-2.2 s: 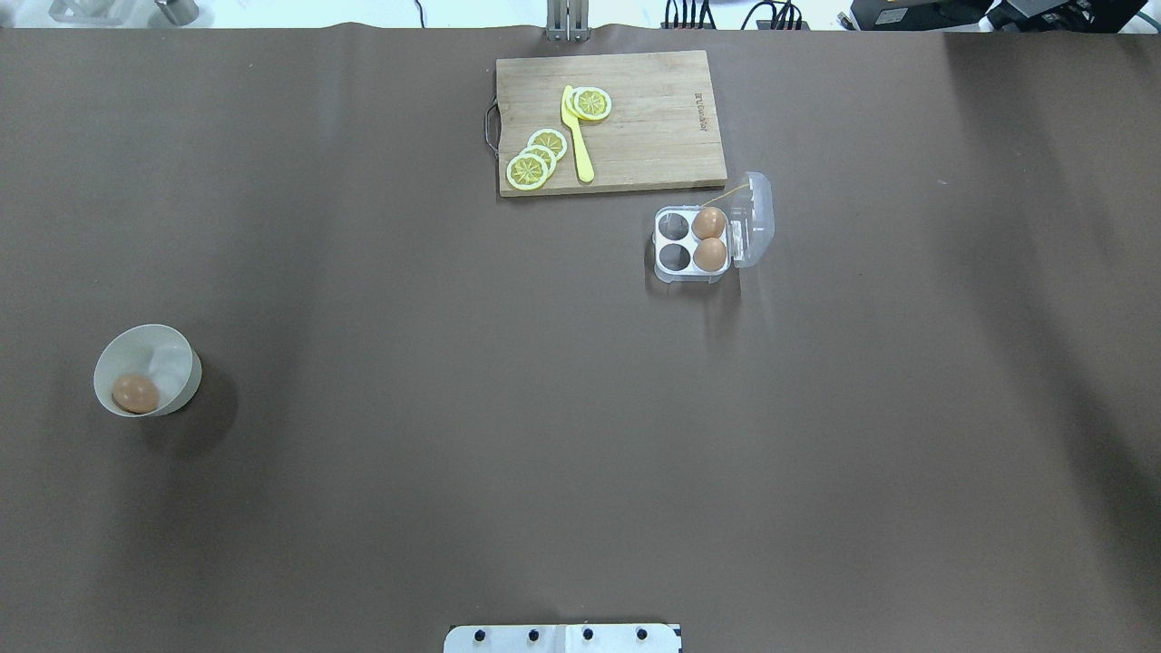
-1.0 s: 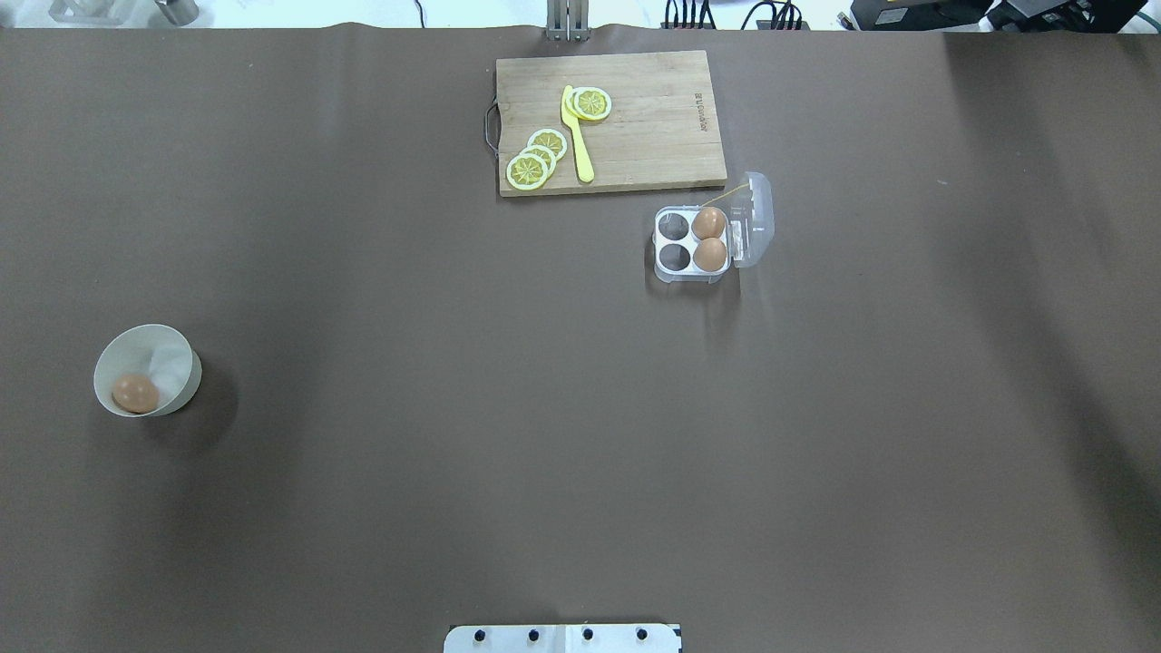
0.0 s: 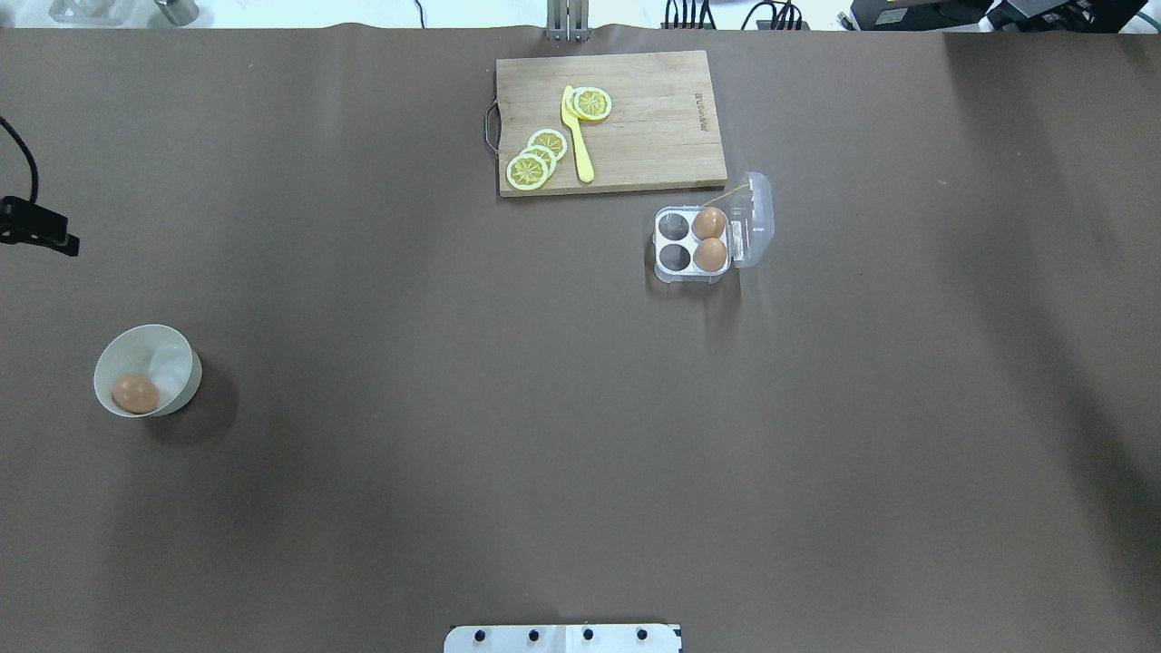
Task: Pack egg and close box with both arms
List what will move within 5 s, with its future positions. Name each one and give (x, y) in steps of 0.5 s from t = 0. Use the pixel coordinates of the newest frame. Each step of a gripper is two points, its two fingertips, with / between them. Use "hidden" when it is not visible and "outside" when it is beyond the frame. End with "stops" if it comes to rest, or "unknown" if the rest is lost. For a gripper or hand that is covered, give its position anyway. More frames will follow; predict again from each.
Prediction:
robot's left gripper: outside/(70, 248) (74, 292)/(146, 286) (81, 314)/(153, 306) (79, 331)/(149, 323) (100, 344)/(165, 336) (106, 354)/(169, 344) (97, 358)/(161, 342) (104, 356)/(166, 335) (121, 362)/(179, 339) (108, 377)/(165, 354) (103, 385)/(160, 362)

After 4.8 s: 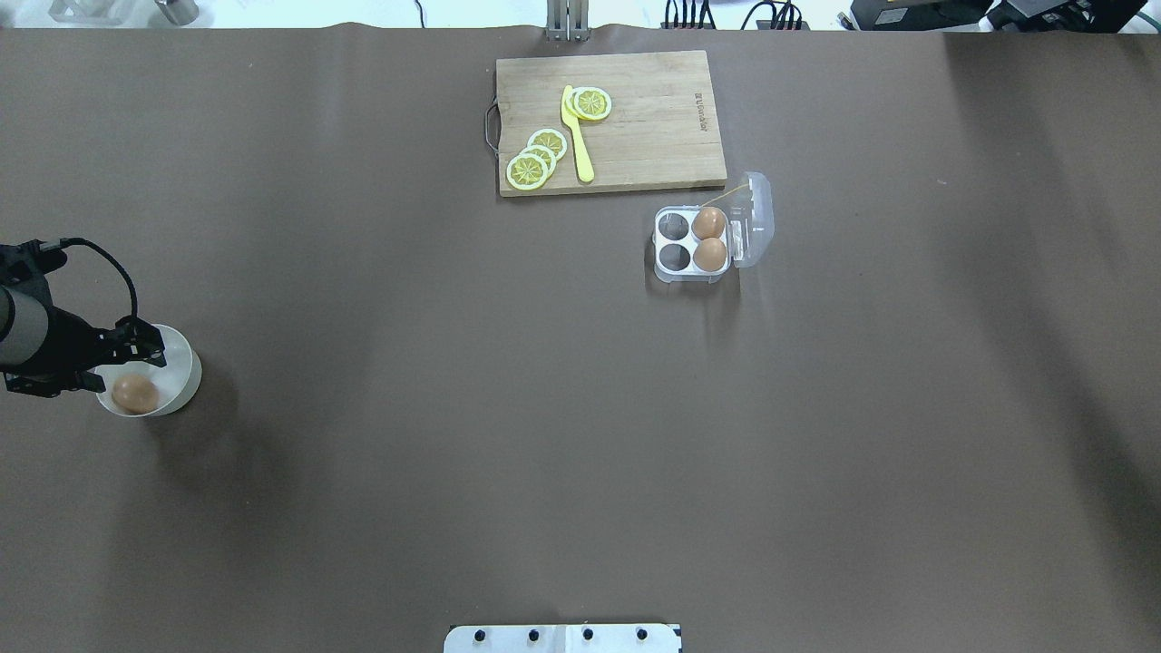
brown egg: (134, 392) (134, 392) (139, 394) (136, 401) (143, 398) (151, 394) (154, 394) (156, 395) (157, 389) (199, 330) (305, 269)
robot's left gripper: (102, 384)/(159, 361) (108, 388)/(164, 365) (118, 396)/(174, 374) (117, 399)/(171, 377) (125, 396)/(173, 376) (133, 394)/(172, 378) (142, 406)/(180, 391) (147, 408)/(182, 395) (147, 399)/(182, 386) (183, 341)/(219, 327) (292, 273)/(329, 260)

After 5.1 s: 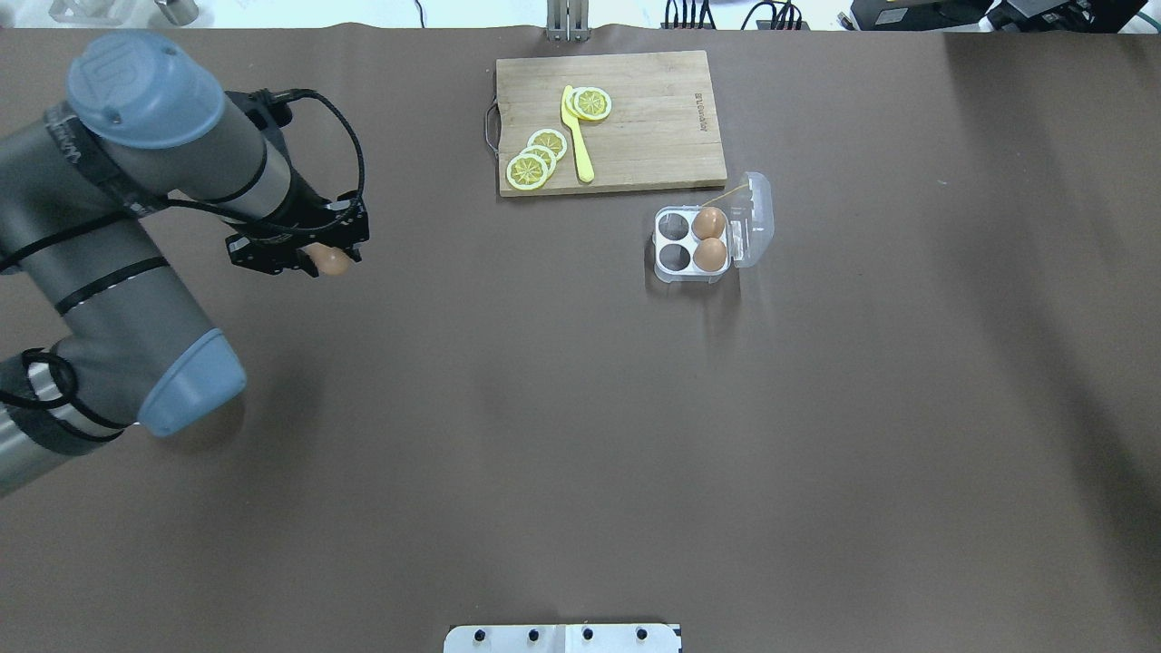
brown egg: (326, 258) (442, 251) (517, 237) (561, 222) (600, 215) (620, 219) hidden hidden hidden hidden hidden
robot's left gripper: (316, 269)/(353, 255) (432, 261)/(468, 251) (519, 240)/(554, 233) (564, 219)/(599, 217) (581, 210)/(615, 215) (605, 228)/(637, 239) (637, 232)/(668, 244) (654, 227)/(684, 241) (654, 214)/(684, 228) (655, 214)/(686, 228) (664, 218)/(694, 232)

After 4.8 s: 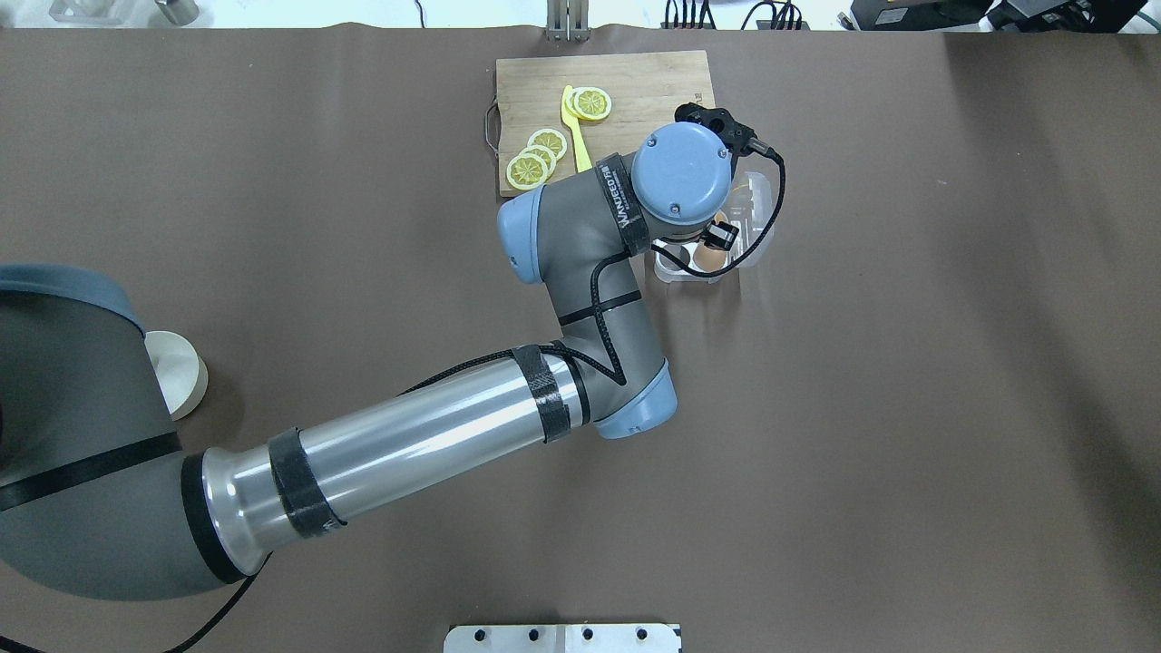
robot's left gripper: (660, 218)/(690, 232) (669, 224)/(699, 239) (661, 219)/(705, 240) (654, 206)/(711, 232) (565, 166)/(630, 191) (390, 114)/(459, 132) (196, 98)/(270, 108) (25, 132)/(98, 140) outside outside outside
robot's right gripper: outside outside outside outside outside outside outside outside outside outside (1074, 242)/(1123, 237)

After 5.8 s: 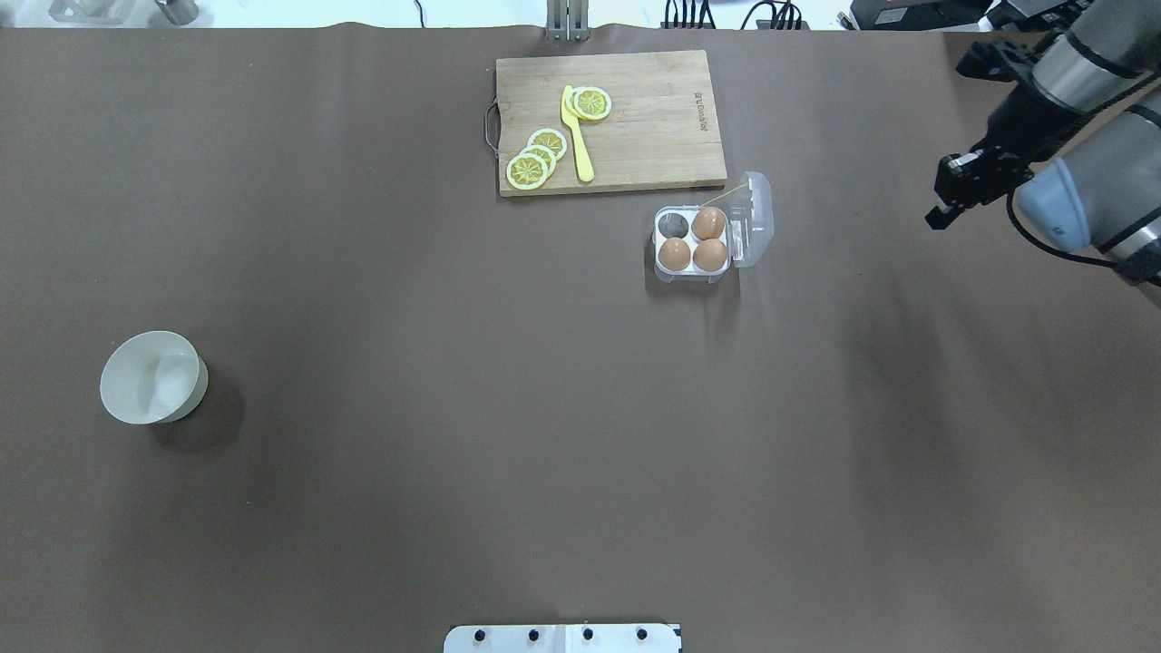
robot's right gripper: (916, 223)/(921, 223) (835, 219)/(835, 219) (791, 219)/(791, 219) (754, 217)/(754, 217) (730, 202)/(730, 202) (771, 162)/(784, 162) (870, 151)/(925, 149) (991, 143)/(1052, 141) (1087, 176)/(1152, 174) outside outside

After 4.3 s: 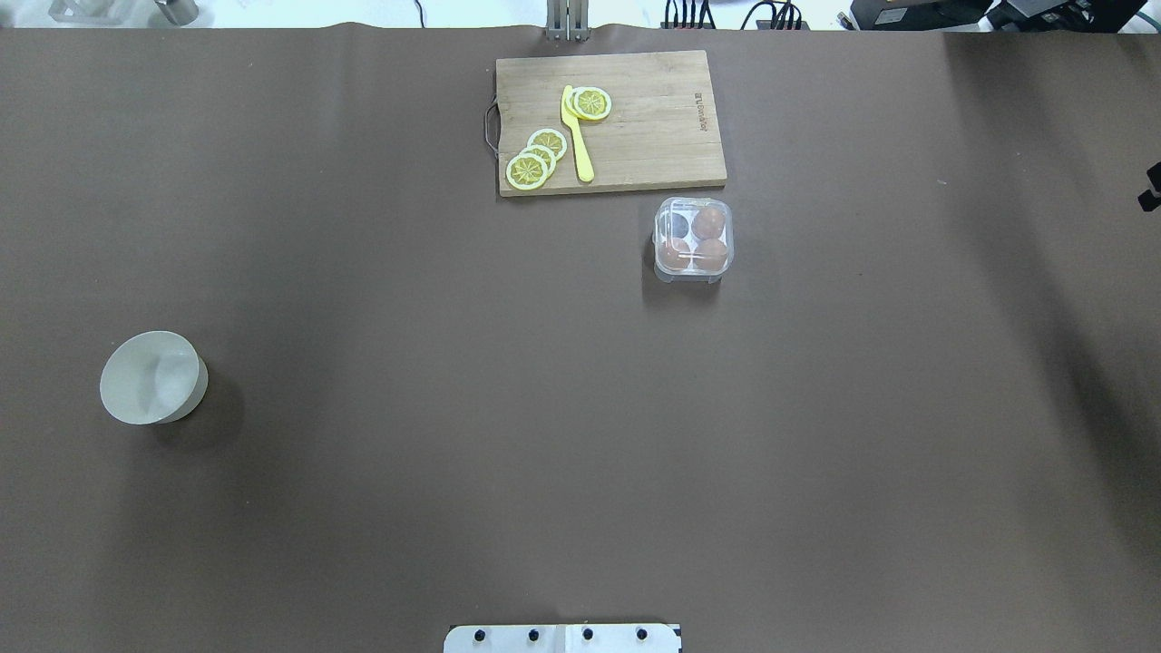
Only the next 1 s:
robot's right gripper: (1137, 203)/outside outside outside

